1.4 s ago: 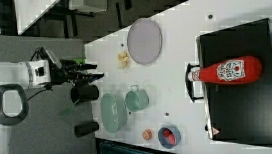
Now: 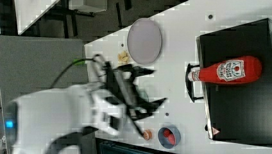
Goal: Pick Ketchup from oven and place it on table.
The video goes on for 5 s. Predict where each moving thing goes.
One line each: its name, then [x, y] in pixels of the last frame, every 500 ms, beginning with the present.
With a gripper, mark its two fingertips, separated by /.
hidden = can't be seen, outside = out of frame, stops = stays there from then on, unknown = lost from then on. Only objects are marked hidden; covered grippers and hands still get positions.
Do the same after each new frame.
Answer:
red ketchup bottle: [228, 71] [229, 73] [230, 74] [232, 75] [229, 72] [207, 77] [159, 61] [153, 70] [148, 79] [151, 84] [161, 86]
black robot gripper: [155, 71]/[167, 99] [178, 70]/[187, 95] [201, 68]/[207, 91] [221, 67]/[225, 87] [217, 63]/[221, 84] [198, 66]/[201, 87] [153, 52]/[159, 75] [149, 64]/[155, 82] [145, 75]/[152, 88] [141, 80]/[148, 91] [137, 77]/[145, 89]

